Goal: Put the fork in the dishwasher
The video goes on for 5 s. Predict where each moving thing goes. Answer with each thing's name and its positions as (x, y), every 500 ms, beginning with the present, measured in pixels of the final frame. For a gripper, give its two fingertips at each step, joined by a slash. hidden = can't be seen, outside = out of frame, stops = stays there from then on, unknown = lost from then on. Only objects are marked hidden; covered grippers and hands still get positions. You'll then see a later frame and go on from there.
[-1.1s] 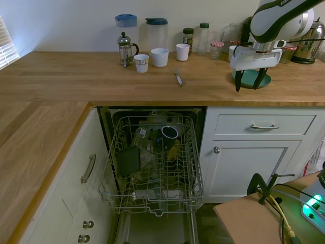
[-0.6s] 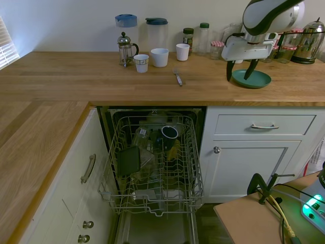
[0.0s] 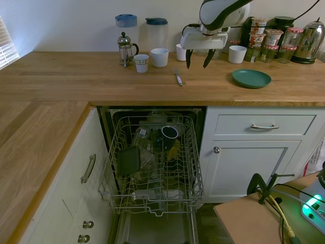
white-handled fork: (178, 77) (178, 77) (178, 77) (178, 77) (178, 77) (178, 77) (178, 77) (180, 75) (182, 74) (186, 89) (181, 111)
robot gripper: (188, 69)/(204, 68) (176, 70)/(192, 70) (172, 74)/(188, 73) (170, 77)/(185, 77) (170, 78)/(185, 78) (172, 78)/(183, 78) (176, 77)/(181, 77) (178, 75)/(181, 75) (180, 74)/(183, 74) (183, 88)/(187, 88) (178, 108)/(182, 109)

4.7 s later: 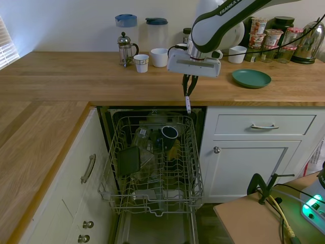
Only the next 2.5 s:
white-handled fork: (187, 98) (176, 123) (181, 161) (182, 169) (181, 173) (180, 174)
robot gripper: (185, 97)/(188, 97) (174, 120)/(178, 120) (179, 157)/(183, 157) (181, 165)/(185, 166) (179, 169)/(183, 169) (178, 170)/(182, 171)

